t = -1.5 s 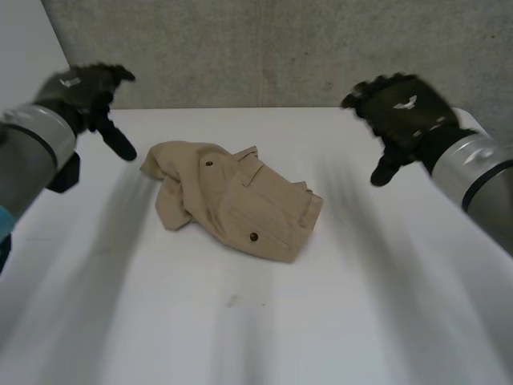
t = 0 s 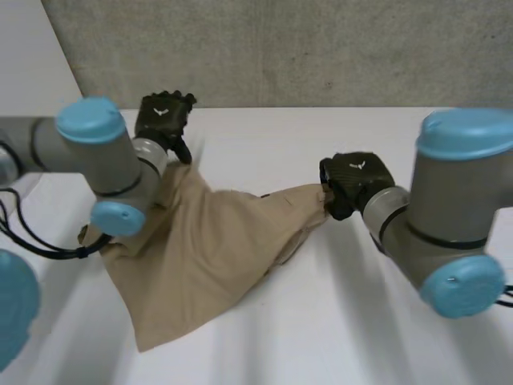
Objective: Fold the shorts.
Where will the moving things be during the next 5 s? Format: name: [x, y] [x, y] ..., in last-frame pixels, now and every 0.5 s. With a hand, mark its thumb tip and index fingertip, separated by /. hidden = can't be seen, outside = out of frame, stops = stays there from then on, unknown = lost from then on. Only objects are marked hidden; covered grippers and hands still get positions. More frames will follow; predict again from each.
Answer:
khaki shorts: [200, 248] [196, 245] [196, 241] [216, 230] [213, 172] [218, 197] [233, 199] [249, 202] [252, 198] [252, 195] [258, 192]
left robot hand: [188, 160]/[193, 99] [167, 258]/[180, 197] [170, 334]/[187, 270] [147, 234]/[151, 217] [73, 59]/[77, 40] [110, 99]/[113, 76] [129, 194]/[139, 158] [148, 288]/[165, 240] [150, 293]/[164, 243] [151, 253]/[162, 227] [137, 244]/[148, 223]
right robot hand: [332, 210]/[325, 192] [331, 218]/[326, 202] [331, 222]/[326, 205] [340, 205]/[333, 188] [396, 107]/[382, 79] [388, 143]/[374, 114] [368, 206]/[348, 169] [348, 269]/[321, 223] [342, 268]/[318, 219] [341, 243]/[325, 211] [366, 227]/[351, 209]

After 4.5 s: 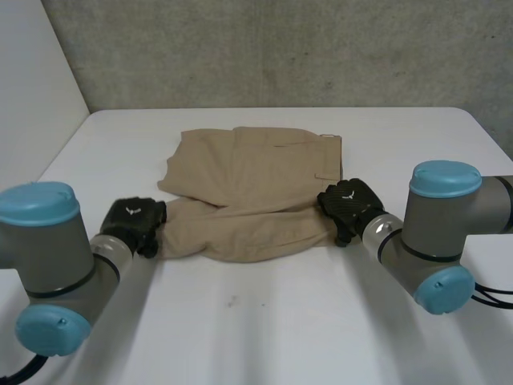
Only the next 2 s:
khaki shorts: [252, 195] [258, 192] [281, 244] [285, 230] [289, 216]
left robot hand: [151, 253]/[162, 227] [137, 244]/[148, 223] [144, 257]/[155, 229] [165, 223]/[178, 173] [186, 188]/[200, 116]
right robot hand: [341, 243]/[325, 211] [366, 227]/[351, 209] [407, 260]/[382, 237] [398, 240]/[376, 197] [388, 221]/[369, 156]

